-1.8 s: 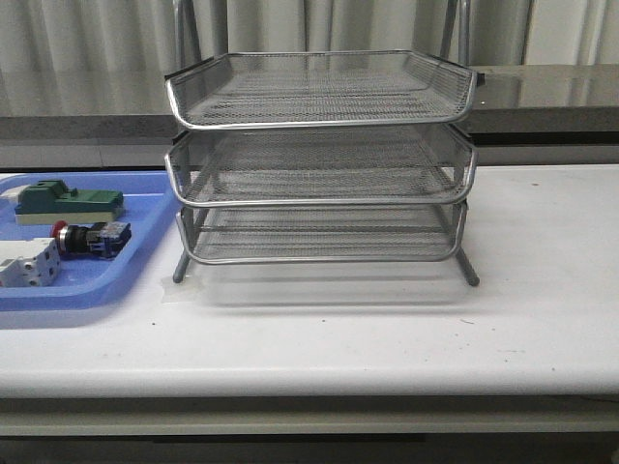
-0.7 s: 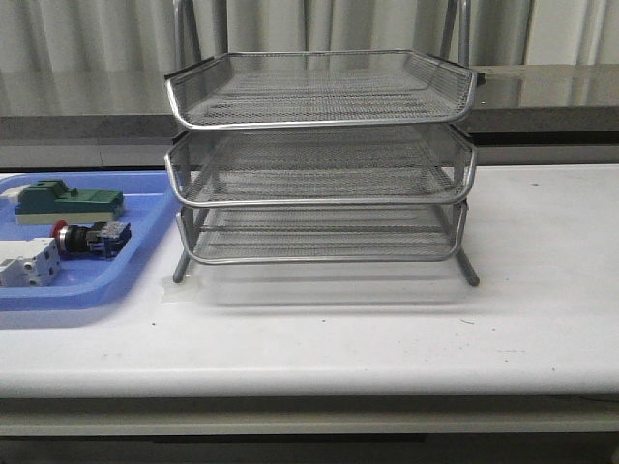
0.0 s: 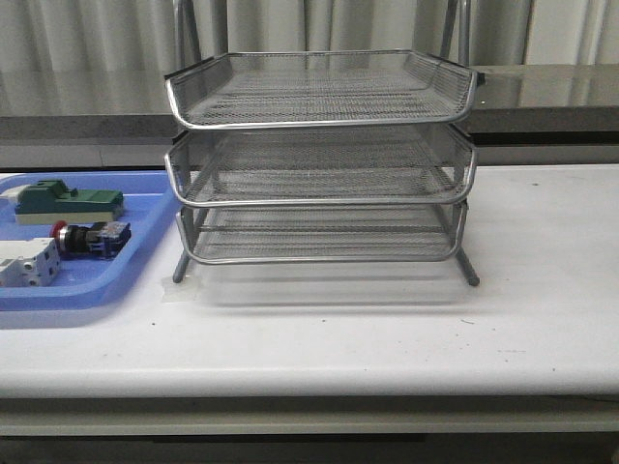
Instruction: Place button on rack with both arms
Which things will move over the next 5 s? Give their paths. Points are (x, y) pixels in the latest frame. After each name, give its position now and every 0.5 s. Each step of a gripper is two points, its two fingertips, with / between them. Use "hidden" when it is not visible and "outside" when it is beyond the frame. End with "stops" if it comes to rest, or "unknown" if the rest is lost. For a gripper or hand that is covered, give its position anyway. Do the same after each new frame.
silver wire mesh tray: (321, 166) (321, 166) (321, 166) (321, 166) (319, 165) (318, 175) (319, 194) (319, 210) stops
robot's right gripper: outside (595, 106)/outside (501, 160)/(531, 196) (450, 162)/(474, 196) (428, 199)/(436, 210) (431, 210)/(438, 221) (472, 261)/(482, 276) (474, 262)/(505, 303) (523, 238)/(571, 279) outside outside

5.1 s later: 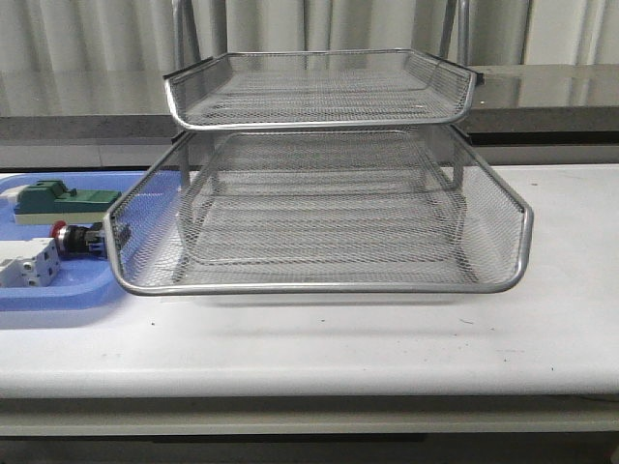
robot's left gripper: outside outside outside outside outside outside outside outside outside (62, 119)/(82, 147) (91, 177)/(94, 207)

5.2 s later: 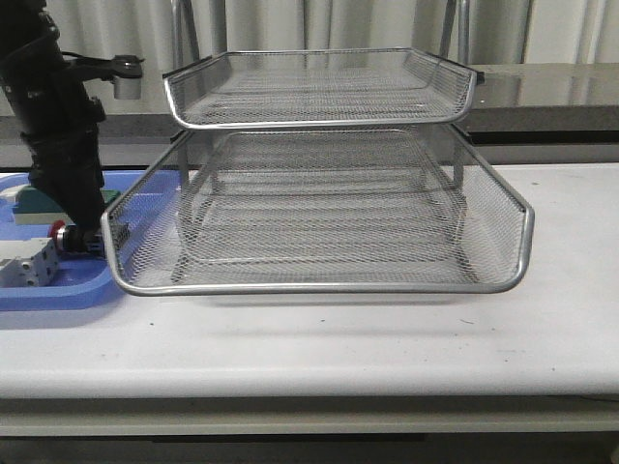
red-capped push button: (91, 240) (91, 240) (91, 240) (89, 239) (81, 196) (63, 92) (67, 11) (160, 15) (242, 102) (307, 194) (311, 211)
robot's left gripper: (95, 193)/(94, 225) (103, 211)/(101, 244) (107, 230)/(106, 264) (107, 239)/(106, 265) (111, 224)/(110, 239) (64, 107)/(68, 120) outside (188, 10)/(192, 22) (332, 124)/(339, 141) (340, 179)/(353, 210) (327, 148)/(350, 172)

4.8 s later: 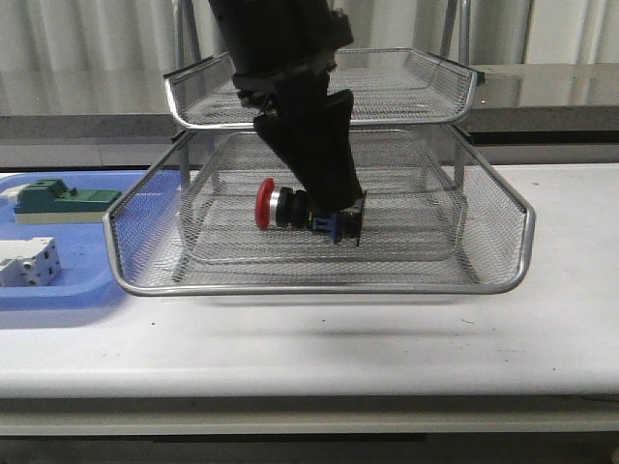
red-capped push button: (310, 211) (311, 212) (311, 212) (311, 212) (311, 212) (311, 212) (311, 212) (311, 212) (311, 212) (311, 211) (313, 198)
robot's left gripper: (337, 175)/(354, 206) (232, 48)/(259, 63) outside outside outside outside outside stops
robot's right gripper: outside outside outside outside outside outside outside outside (565, 192)/(565, 192) (403, 324)/(403, 324) (360, 307)/(360, 307)

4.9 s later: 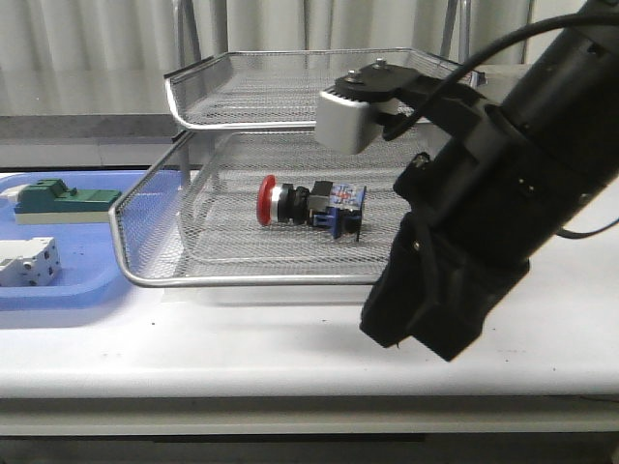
red-capped push button: (311, 207) (317, 163) stops
silver wire mesh tray: (320, 205) (320, 171) stops
robot's right gripper: (371, 333)/(371, 333) (366, 247)/(366, 247) (367, 244)/(367, 244) (488, 122)/(488, 122) outside outside outside outside outside outside outside

